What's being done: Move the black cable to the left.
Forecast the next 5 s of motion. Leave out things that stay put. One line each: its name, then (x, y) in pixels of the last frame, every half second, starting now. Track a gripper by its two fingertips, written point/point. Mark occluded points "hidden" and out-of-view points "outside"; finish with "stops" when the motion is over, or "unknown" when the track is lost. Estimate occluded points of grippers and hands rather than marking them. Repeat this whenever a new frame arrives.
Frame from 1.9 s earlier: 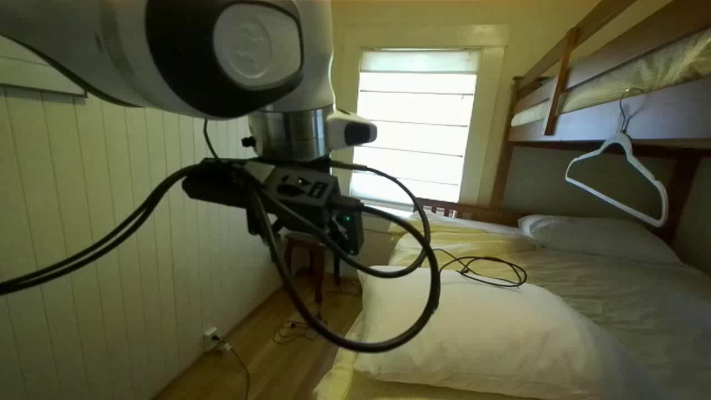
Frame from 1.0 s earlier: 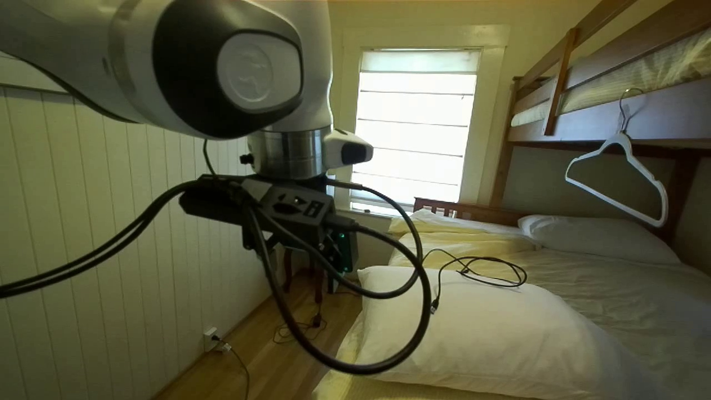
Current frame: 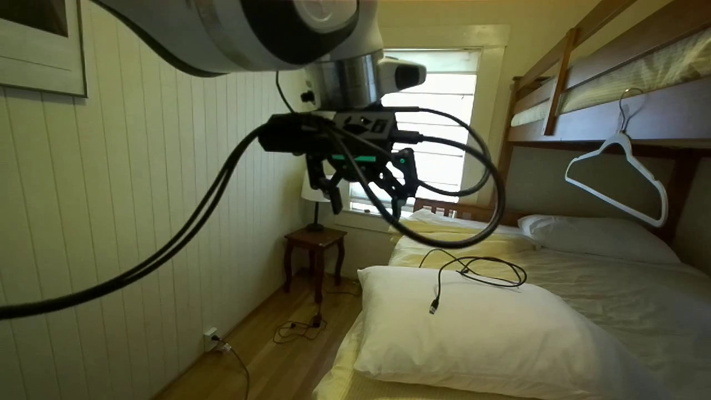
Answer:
gripper: (399, 217)/(344, 211) (456, 185)/(400, 189) (516, 164)/(458, 173) (525, 170)/(470, 178) (525, 173)/(472, 178) (543, 164)/(496, 169) (542, 169)/(497, 176) (539, 173)/(495, 177) (550, 208)/(502, 207) (548, 210)/(501, 209) (547, 212)/(503, 216)

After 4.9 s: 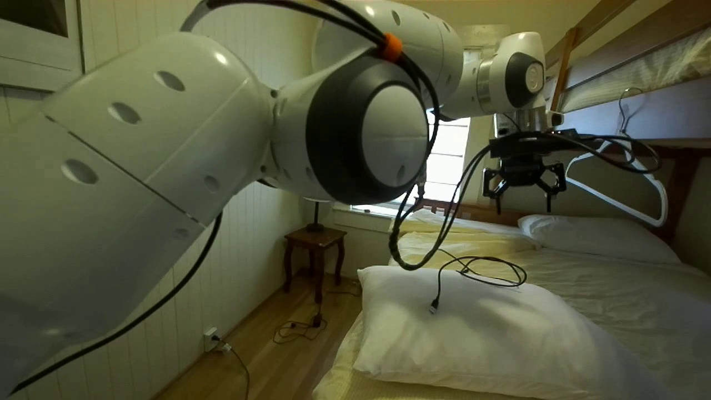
black cable: (477, 276) (477, 276) (477, 276) (477, 276) (477, 276) (474, 281) (471, 291) (469, 299) stops
gripper: (548, 211)/(503, 214) (543, 222)/(501, 225) (539, 213)/(499, 217) (521, 231)/(485, 230) (517, 259)/(482, 253) (514, 278)/(478, 268) (513, 293)/(474, 282) (526, 285)/(485, 277) (534, 243)/(497, 238) (521, 263)/(486, 254) (489, 272)/(458, 255)

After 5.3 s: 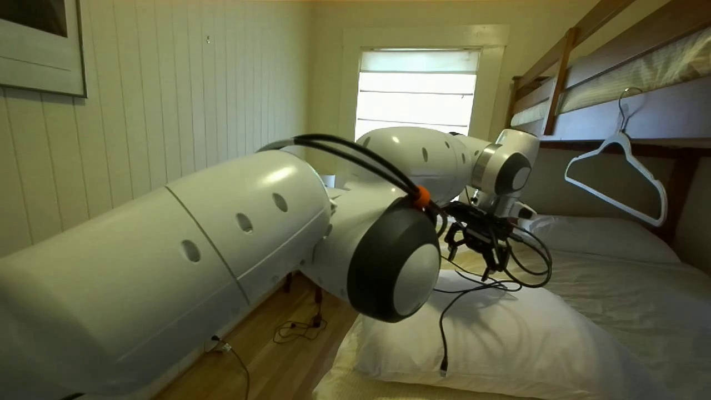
black cable: (469, 299) (470, 304) (472, 308) (474, 310) (477, 303) (479, 287) (475, 277) (472, 271) (469, 262) (467, 253) (469, 250)
gripper: (484, 281)/(453, 263) (486, 288)/(455, 270) (491, 302)/(460, 282) (498, 308)/(467, 289) (503, 295)/(487, 285) (498, 259)/(497, 257) (489, 244)/(487, 243) (475, 235)/(474, 235) (479, 220)/(477, 220) (471, 209)/(469, 208) (465, 205)/(463, 204)

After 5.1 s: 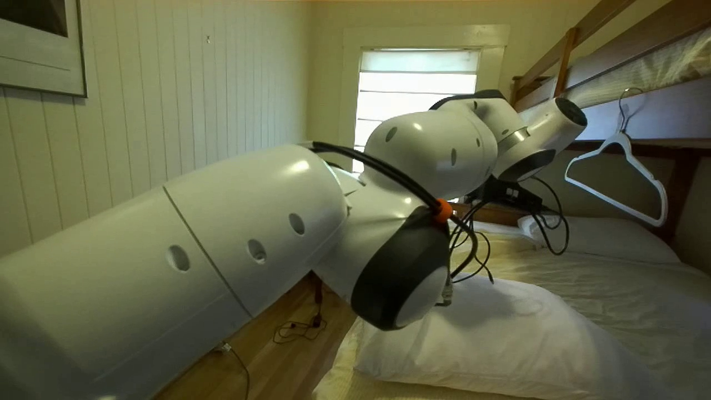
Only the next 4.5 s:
black cable: (469, 250) (469, 252) (459, 247) (461, 257) (474, 251) (481, 246) (476, 252) (455, 258) (431, 269) (421, 282)
gripper: (467, 204)/(466, 203) (469, 205)/(467, 205) (449, 176)/(447, 175) (433, 159)/(432, 159) (463, 176)/(462, 175) (482, 194)/(480, 193) (480, 211)/(478, 211) (436, 223)/(435, 223) (402, 226)/(392, 220) (451, 211)/(424, 199)

